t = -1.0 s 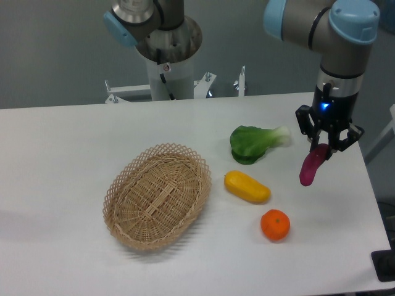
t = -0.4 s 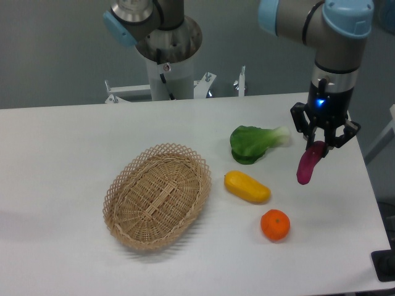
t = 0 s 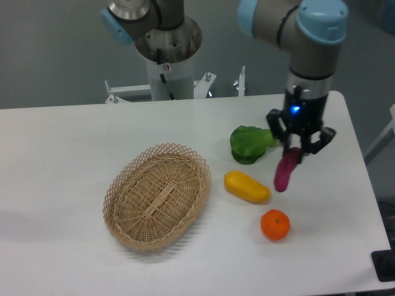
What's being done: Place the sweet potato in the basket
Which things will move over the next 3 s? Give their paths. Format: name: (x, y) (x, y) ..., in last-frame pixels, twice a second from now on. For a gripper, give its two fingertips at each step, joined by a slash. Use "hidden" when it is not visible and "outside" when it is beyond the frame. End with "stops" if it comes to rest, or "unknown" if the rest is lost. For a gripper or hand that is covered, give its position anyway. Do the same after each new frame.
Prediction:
purple sweet potato: (286, 170) (220, 183) (161, 201) (145, 207) (149, 214) (158, 218) (161, 218)
gripper: (302, 159)/(290, 155) (231, 172)/(221, 168) (175, 189)/(166, 185) (156, 201)/(149, 196) (157, 203)/(146, 193) (167, 208)/(142, 190) (221, 199)/(188, 187)

